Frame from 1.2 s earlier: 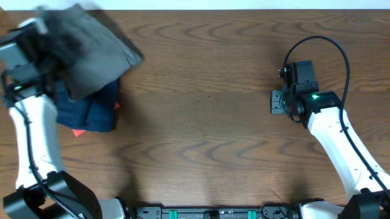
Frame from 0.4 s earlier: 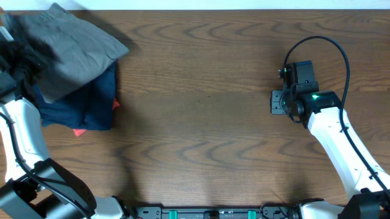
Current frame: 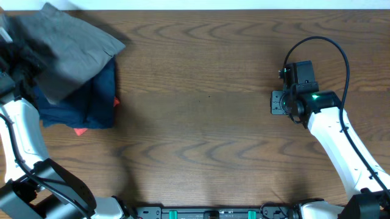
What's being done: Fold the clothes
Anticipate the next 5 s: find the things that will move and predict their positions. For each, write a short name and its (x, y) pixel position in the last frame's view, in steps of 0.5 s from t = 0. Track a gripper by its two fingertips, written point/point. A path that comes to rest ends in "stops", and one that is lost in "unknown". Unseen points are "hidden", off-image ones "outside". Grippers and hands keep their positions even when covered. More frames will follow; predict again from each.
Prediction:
folded grey shorts: (63, 51) (66, 55) (69, 59) (64, 63) stops
robot's left gripper: (29, 52)/(30, 52) (2, 89)/(26, 65) (14, 54)/(39, 35) (49, 88)/(67, 69) (32, 57)/(55, 39) (124, 93)/(152, 87) (118, 113)/(149, 109) (114, 122)/(149, 126) stops
robot's right gripper: (276, 101)/(287, 102) (275, 101)/(287, 102) (275, 103)/(288, 103) (267, 105)/(297, 106) (265, 98)/(296, 99) (271, 92)/(300, 95) (290, 103)/(323, 108) (301, 139)/(338, 143) (297, 153)/(333, 158) (299, 139)/(337, 141) (291, 118)/(326, 118)

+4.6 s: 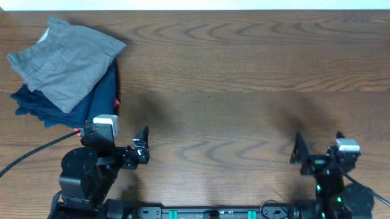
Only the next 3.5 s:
robot's left gripper: (114, 123)/(148, 127) (114, 123)/(148, 127) (114, 123)/(148, 127) (114, 123)/(148, 127) (112, 127)/(147, 131) (108, 124)/(140, 124) (106, 124)/(137, 122) (106, 124)/(137, 122)
robot's right gripper: (299, 130)/(336, 131) (288, 120)/(323, 120) stops

